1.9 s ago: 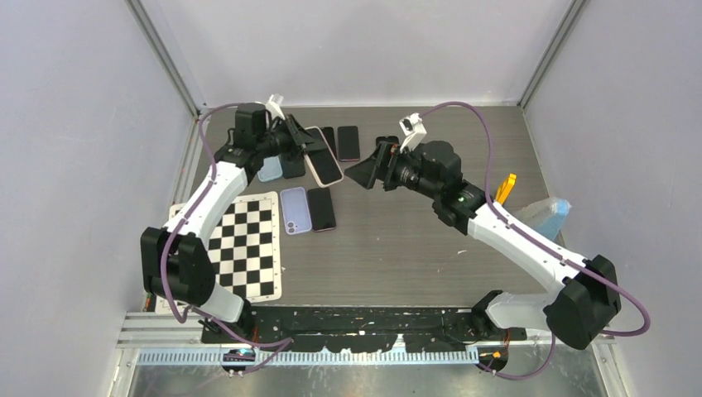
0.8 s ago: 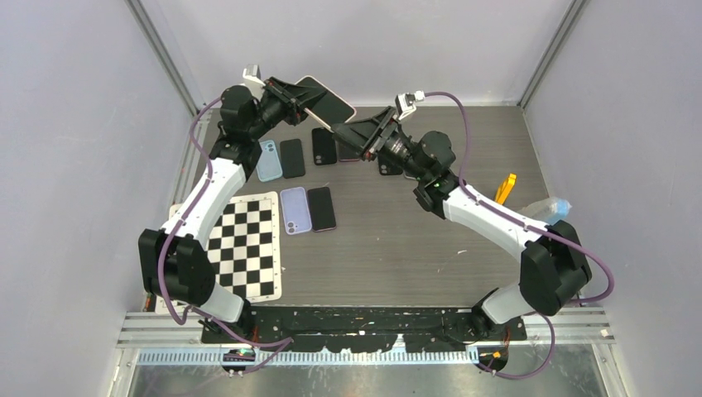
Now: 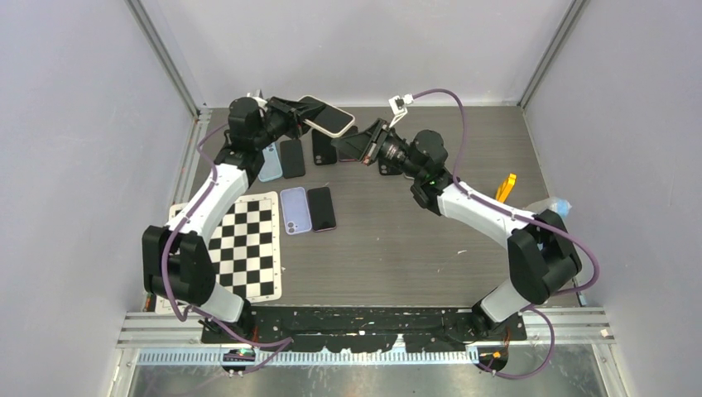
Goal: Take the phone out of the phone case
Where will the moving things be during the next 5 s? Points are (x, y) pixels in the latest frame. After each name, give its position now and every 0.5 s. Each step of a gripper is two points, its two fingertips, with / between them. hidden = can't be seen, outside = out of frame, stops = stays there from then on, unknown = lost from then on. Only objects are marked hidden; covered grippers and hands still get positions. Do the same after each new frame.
black smartphone: (326, 116) (328, 111) (328, 111) (328, 108) (328, 106) (330, 109) (332, 119) (334, 127) (312, 111) (310, 122) (310, 128)
cream phone case: (326, 116) (328, 111) (328, 111) (328, 108) (328, 106) (330, 109) (332, 119) (334, 128) (312, 111) (310, 122) (310, 128)
robot's left gripper: (324, 107)/(324, 104) (326, 99)/(325, 96) (326, 99)/(326, 96) (329, 97)/(328, 94) (330, 95)/(330, 92) (332, 97)/(332, 94) (335, 108)/(335, 105) (335, 116)/(335, 113) (316, 96)/(317, 94) (318, 110)/(319, 110) (322, 111)/(323, 111)
robot's right gripper: (335, 140)/(336, 140) (348, 160)/(358, 160) (343, 144)/(347, 141) (338, 122)/(340, 124) (332, 126)/(335, 129) (332, 133)/(333, 133) (331, 147)/(333, 144) (332, 162)/(340, 155) (351, 152)/(356, 149) (338, 157)/(341, 148) (332, 163)/(333, 161)

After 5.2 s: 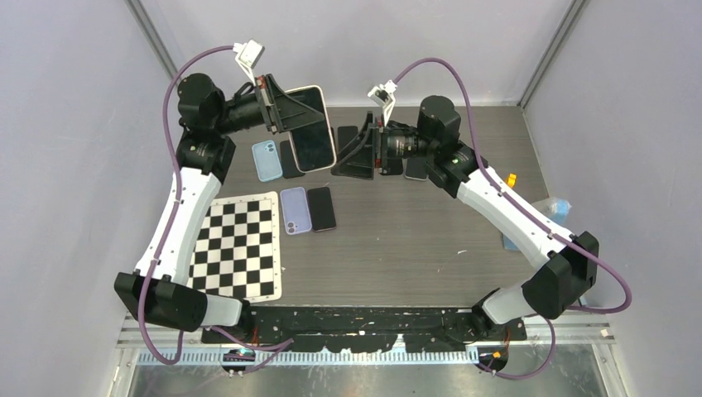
robot's right gripper: (332, 170)/(335, 159) (334, 170)/(334, 162) (332, 165)/(332, 164) (340, 162)/(340, 162) (344, 160)/(344, 159) (350, 148)/(362, 140) (333, 137)/(333, 137) (332, 129)/(333, 129) stops

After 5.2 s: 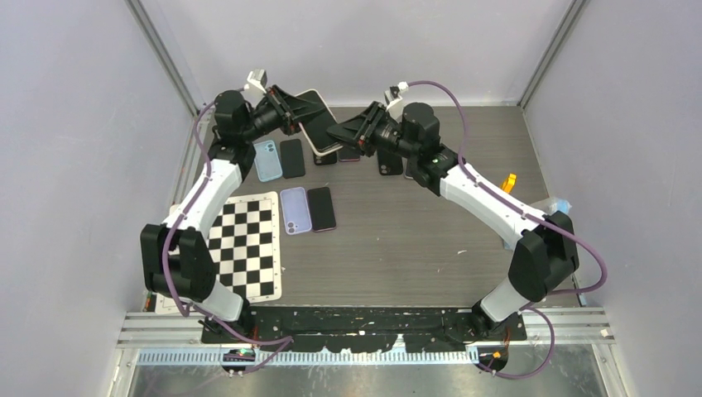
black smartphone: (318, 122) (318, 124) (347, 101) (348, 99) (348, 100) (344, 103) (344, 106) (360, 114) (381, 133) (401, 176) (403, 206)
cream phone case: (318, 122) (318, 124) (347, 101) (348, 100) (348, 101) (344, 104) (344, 107) (360, 115) (345, 134) (362, 192) (371, 209)
robot's left gripper: (326, 109)/(326, 107) (328, 125)/(331, 108) (324, 132)/(327, 118) (336, 134)/(338, 127) (336, 134)/(339, 126) (340, 132)/(342, 127) (341, 130)/(342, 129) (349, 137)/(350, 136) (334, 141)/(335, 140) (353, 206)/(354, 205) (361, 226)/(366, 223)
robot's right gripper: (329, 130)/(331, 135) (329, 131)/(329, 132) (357, 112)/(357, 114) (357, 110)/(357, 111) (357, 112)/(357, 113) (353, 114)/(353, 115) (352, 117)/(352, 119) (365, 130)/(365, 131) (384, 146)/(384, 147) (405, 186)/(406, 187) (406, 218)/(407, 219)

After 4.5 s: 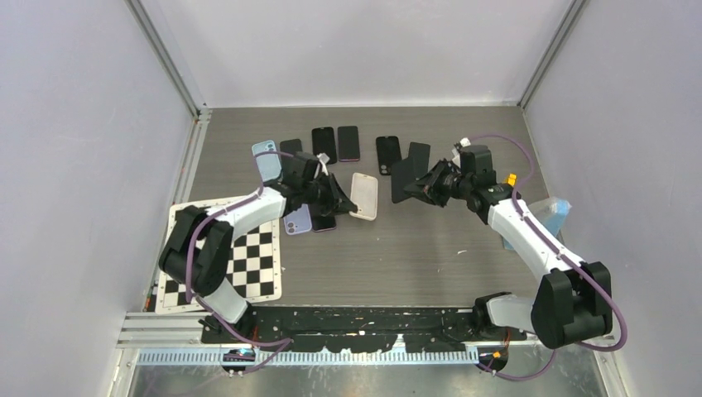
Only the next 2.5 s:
black smartphone: (403, 180) (403, 208) (396, 208) (401, 218) stops
cream phone case: (363, 196) (372, 210) stops
robot's left gripper: (354, 209)/(355, 208) (361, 227)/(368, 223) (354, 229)/(372, 221) (340, 219)/(369, 212) (304, 193)/(337, 188) (222, 204)/(260, 192)
robot's right gripper: (406, 190)/(407, 191) (406, 218)/(407, 219) (400, 222)/(402, 223) (407, 228)/(422, 236) (425, 191)/(453, 201) (490, 162)/(524, 181)

